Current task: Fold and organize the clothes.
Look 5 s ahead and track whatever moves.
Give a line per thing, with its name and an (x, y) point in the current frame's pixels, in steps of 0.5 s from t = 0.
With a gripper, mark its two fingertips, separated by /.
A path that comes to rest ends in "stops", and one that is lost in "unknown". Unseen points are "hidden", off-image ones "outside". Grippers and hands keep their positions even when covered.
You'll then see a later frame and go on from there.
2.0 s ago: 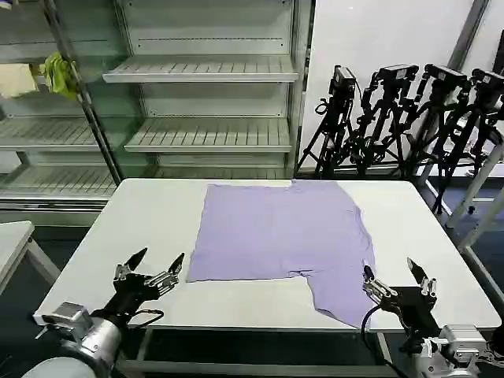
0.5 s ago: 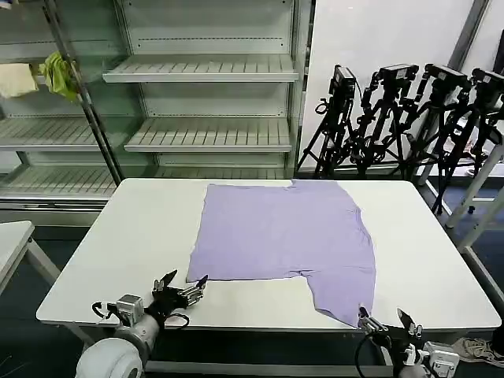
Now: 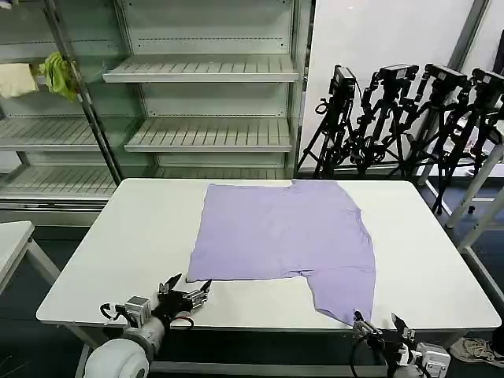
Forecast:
lavender T-shirt: (288, 240) (288, 240) (288, 240) (288, 240) (288, 242) (289, 243) (289, 245) (288, 255) (286, 266) (284, 269) (281, 262)
robot's left gripper: (183, 273)/(209, 276) (185, 274)/(211, 278) (186, 275)/(211, 279) (191, 273)/(208, 276) (199, 275)/(200, 276) (199, 276)/(200, 276) (194, 281)/(194, 281) (187, 292)/(187, 292) (181, 307)/(181, 307) (177, 313)/(177, 313) (176, 297)/(176, 297)
robot's right gripper: (356, 307)/(388, 312) (353, 310)/(385, 314) (348, 315)/(380, 317) (349, 315)/(372, 316) (358, 318)/(359, 318) (360, 319)/(360, 319) (367, 323)/(367, 323) (369, 335)/(369, 335) (373, 355)/(373, 355) (373, 343)/(373, 343) (366, 300)/(366, 300)

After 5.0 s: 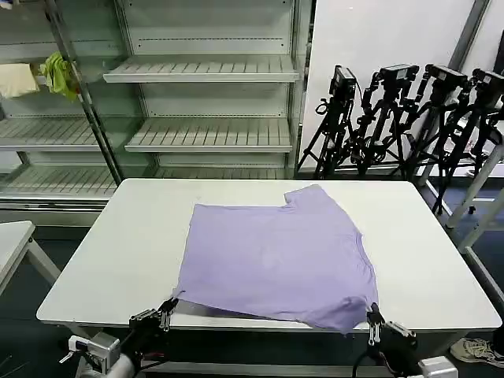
lavender T-shirt: (281, 262) (278, 250) (280, 247) (280, 244) stops
robot's left gripper: (176, 297)/(176, 297) (178, 283)/(178, 283) (181, 272)/(181, 272) (183, 263)/(183, 263) (185, 260)/(185, 260) (181, 255)/(199, 259) (175, 249)/(200, 255) (163, 249)/(189, 254) (166, 268)/(194, 274) (170, 274)/(198, 279) (173, 275)/(200, 279)
robot's right gripper: (366, 300)/(366, 300) (367, 266)/(367, 266) (371, 254)/(371, 254) (369, 239)/(369, 239) (365, 230)/(365, 230) (356, 230)/(356, 230) (344, 235)/(371, 231) (355, 232)/(383, 228) (357, 251)/(387, 244) (354, 271)/(383, 264) (357, 280)/(382, 274)

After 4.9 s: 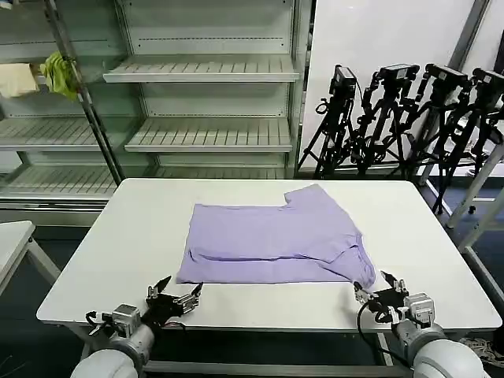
robot's left gripper: (173, 275)/(200, 279) (176, 273)/(199, 277) (186, 275)/(189, 276) (186, 277)/(186, 277) (184, 281)/(184, 281) (186, 282)/(187, 282) (186, 283)/(187, 283) (185, 284)/(186, 284) (185, 287)/(186, 287) (184, 289)/(184, 289) (189, 289)/(189, 289)
robot's right gripper: (355, 279)/(383, 273) (365, 281)/(375, 278) (370, 281)/(370, 281) (368, 283)/(368, 283) (364, 286)/(372, 283) (353, 290)/(380, 283) (367, 286)/(367, 286) (366, 287)/(366, 287) (367, 292)/(367, 292) (354, 299)/(381, 288) (354, 290)/(381, 281)

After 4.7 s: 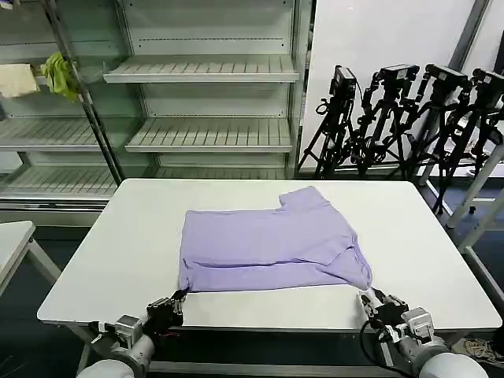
lavender T-shirt: (276, 246) (276, 246) (276, 246) (276, 246) (275, 255) (274, 264) (273, 271) stops
robot's left gripper: (186, 289)/(186, 289) (190, 290)/(190, 290) (189, 291)/(190, 291) (187, 290)/(188, 290) (183, 293)/(183, 293) (175, 301)/(176, 301) (172, 310)/(172, 310) (170, 313)/(170, 313) (169, 315)/(170, 315) (151, 313)/(181, 320) (144, 315)/(175, 321)
robot's right gripper: (354, 296)/(382, 286) (353, 285)/(380, 277) (365, 276)/(365, 276) (366, 276)/(366, 276) (369, 283)/(369, 283) (368, 313)/(368, 313) (370, 320)/(370, 320) (377, 313)/(377, 313) (379, 310)/(379, 310) (364, 315)/(392, 300) (362, 312)/(391, 297)

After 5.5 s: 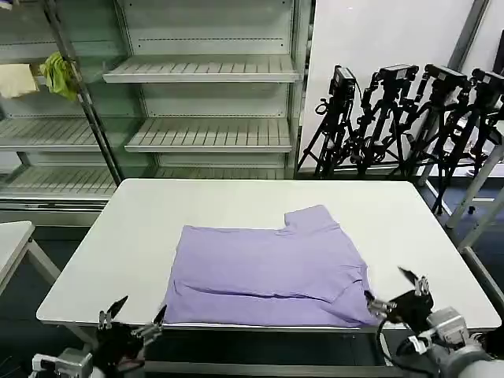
robot's left gripper: (131, 302)/(164, 309) (134, 248)/(165, 254) (149, 215)/(176, 218) (165, 210)/(190, 213) (180, 217)/(204, 220) (185, 224)/(206, 226) (181, 225)/(201, 227) (184, 226)/(199, 227) (190, 228)/(197, 228) (192, 230)/(192, 230) (193, 230)/(193, 230)
robot's right gripper: (367, 285)/(398, 271) (369, 215)/(400, 208) (333, 191)/(358, 188) (312, 199)/(335, 197) (311, 202)/(333, 201) (314, 207)/(336, 206) (313, 211)/(335, 210) (314, 215)/(336, 214) (321, 217)/(330, 216) (325, 219)/(325, 219) (325, 219)/(325, 219)

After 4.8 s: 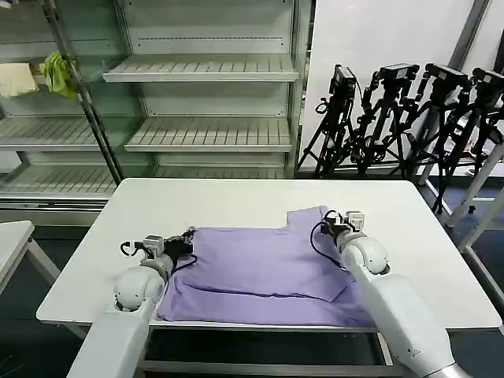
lavender T-shirt: (273, 275) (274, 274) (274, 272) (274, 273) (272, 281) (272, 288) stops
robot's left gripper: (192, 230)/(193, 230) (193, 227)/(193, 227) (190, 223)/(190, 223) (185, 226)/(185, 226) (181, 238)/(181, 239) (180, 256)/(180, 256) (178, 266)/(178, 266) (163, 271)/(190, 274) (153, 275)/(181, 277) (149, 266)/(178, 266) (158, 275)/(186, 273)
robot's right gripper: (325, 219)/(325, 219) (326, 218)/(326, 218) (330, 209)/(330, 209) (343, 208)/(343, 208) (351, 229)/(351, 229) (347, 254)/(347, 254) (346, 262)/(346, 262) (334, 274)/(361, 266) (347, 277)/(375, 267) (354, 244)/(386, 234) (350, 230)/(384, 219)

